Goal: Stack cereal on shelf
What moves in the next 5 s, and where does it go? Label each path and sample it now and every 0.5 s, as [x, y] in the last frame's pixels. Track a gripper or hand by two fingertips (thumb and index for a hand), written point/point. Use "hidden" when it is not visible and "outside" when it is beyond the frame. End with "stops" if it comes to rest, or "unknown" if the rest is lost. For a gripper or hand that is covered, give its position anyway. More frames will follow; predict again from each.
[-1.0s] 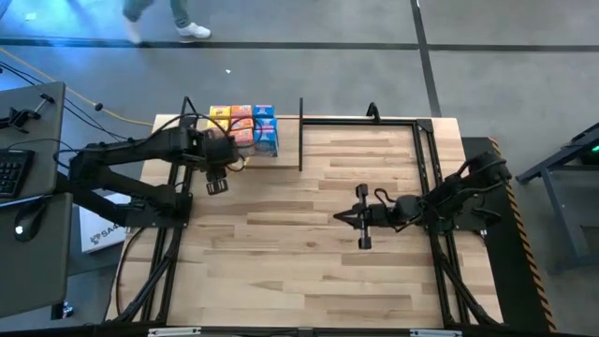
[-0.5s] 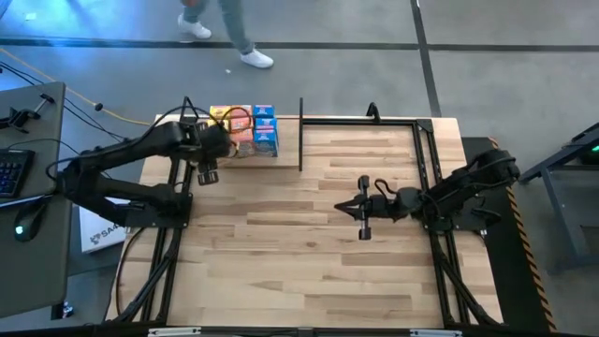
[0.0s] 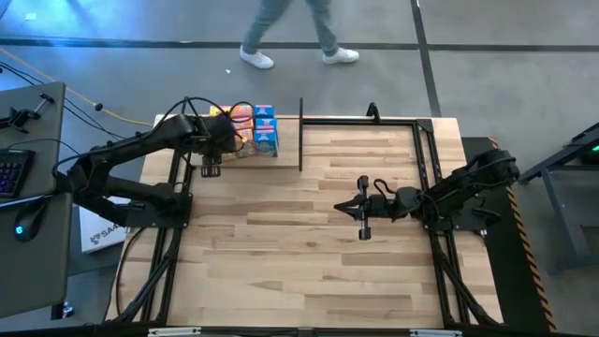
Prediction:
robot's left gripper: [218, 145]/[218, 155] [215, 137]/[216, 150] [208, 128]/[211, 141] [237, 144]/[237, 145] [256, 169]/[256, 169] [248, 175]/[248, 176] [238, 176]/[238, 176] [234, 170]/[234, 170] [231, 161]/[231, 161] [226, 152]/[226, 152] [226, 152]/[226, 152]
robot's right gripper: [334, 207]/[334, 207] [334, 208]/[334, 208] [334, 208]/[334, 208] [335, 204]/[335, 204] [342, 185]/[342, 185] [351, 179]/[351, 179] [359, 176]/[359, 176] [373, 169]/[373, 169] [380, 165]/[380, 165] stops

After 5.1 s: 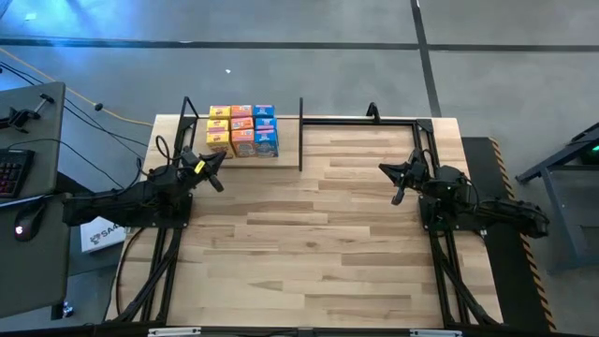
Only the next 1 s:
gloved hand: outside [4, 240]/[19, 215] [6, 226]/[20, 211]

